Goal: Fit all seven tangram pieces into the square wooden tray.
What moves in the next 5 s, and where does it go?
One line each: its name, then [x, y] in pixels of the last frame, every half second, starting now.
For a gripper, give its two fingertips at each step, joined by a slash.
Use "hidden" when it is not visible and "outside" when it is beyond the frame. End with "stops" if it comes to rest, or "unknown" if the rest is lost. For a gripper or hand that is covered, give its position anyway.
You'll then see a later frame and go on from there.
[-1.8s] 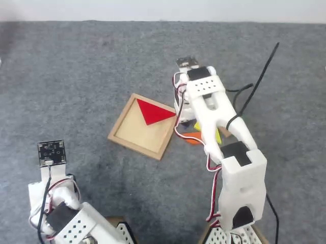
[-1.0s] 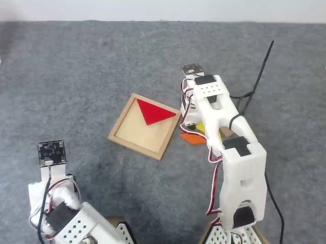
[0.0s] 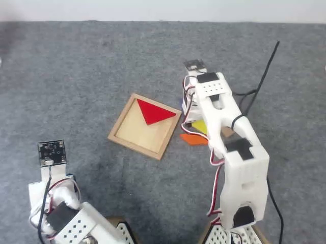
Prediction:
yellow triangle: [206, 128] hidden hidden [152, 126] [159, 113] [159, 113] [157, 114] [148, 121] [134, 129] [129, 131] [128, 129]
right gripper: [195, 124]/[214, 118] [168, 131]/[174, 119] [153, 135]/[147, 121] [152, 128]/[143, 117] [164, 112]/[166, 101] [181, 100]/[193, 96] [168, 107]/[176, 102] [152, 115]/[159, 110] [139, 121]/[146, 117] [137, 120]/[144, 117] [134, 121]/[141, 118]

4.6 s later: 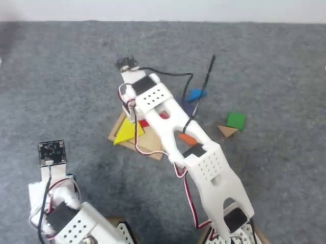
yellow triangle: [128, 132] [128, 129] [128, 126] [128, 124] [130, 122] [133, 120] stops
green square: [236, 120] [236, 120] [236, 120] [236, 120] [236, 120] [236, 120] [236, 120] [236, 120] [236, 120] [236, 120] [244, 121]
right gripper: [137, 120]/[144, 117] [133, 121]/[140, 118] [130, 123]/[137, 119] [127, 124]/[134, 119] [131, 121]/[138, 117] [136, 117]/[143, 113] [151, 93]/[158, 89] [191, 115]/[198, 112] [204, 130]/[211, 126] [200, 139]/[207, 133] [206, 142]/[212, 137]

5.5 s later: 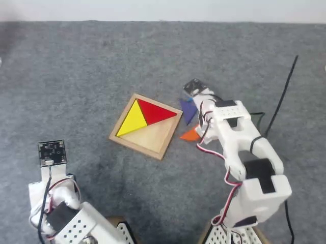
orange parallelogram: [195, 133] [193, 130] [193, 129] [193, 130] [192, 131] [179, 128] [160, 128] [156, 132] [159, 134] [160, 133] [161, 131]
right gripper: [208, 136]/[214, 131] [212, 122]/[221, 120] [186, 124]/[202, 126] [184, 127]/[199, 131] [186, 128]/[199, 132] [173, 125]/[186, 130] [154, 125]/[167, 130] [149, 128]/[162, 133] [152, 129]/[165, 134] [153, 127]/[164, 131] [155, 124]/[166, 128]

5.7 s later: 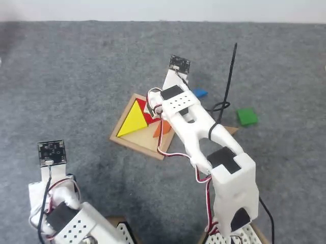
small brown triangle: [228, 131] [228, 131] [228, 131] [228, 131] [228, 131] [228, 131] hidden hidden hidden [228, 147] hidden
right gripper: [157, 119]/[167, 123] [148, 123]/[159, 125] [140, 127]/[150, 128] [146, 122]/[157, 123] [157, 116]/[167, 117] [171, 116]/[181, 116] [192, 126]/[202, 122] [212, 136]/[222, 127] [225, 141]/[235, 130] [225, 139]/[235, 128] [224, 147]/[233, 135]

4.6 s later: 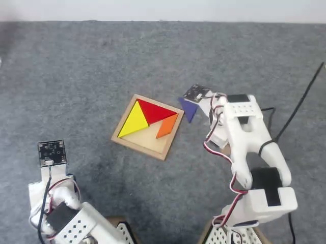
right gripper: [225, 139]/[235, 128] [224, 149]/[233, 137] [223, 159]/[230, 146] [226, 157]/[234, 144] [231, 157]/[239, 145] [224, 153]/[234, 141] [220, 153]/[231, 142] [220, 154]/[231, 143] [225, 156]/[236, 145] [227, 157]/[237, 147] [225, 156]/[234, 146]

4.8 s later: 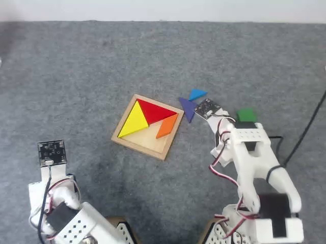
right gripper: [225, 157]/[234, 146] [226, 155]/[233, 145] [190, 135]/[200, 129] [157, 126]/[168, 129] [151, 125]/[160, 133] [152, 126]/[160, 134] [157, 123]/[164, 131] [144, 132]/[151, 139] [160, 133]/[169, 137] [196, 129]/[208, 129] [232, 125]/[246, 122]

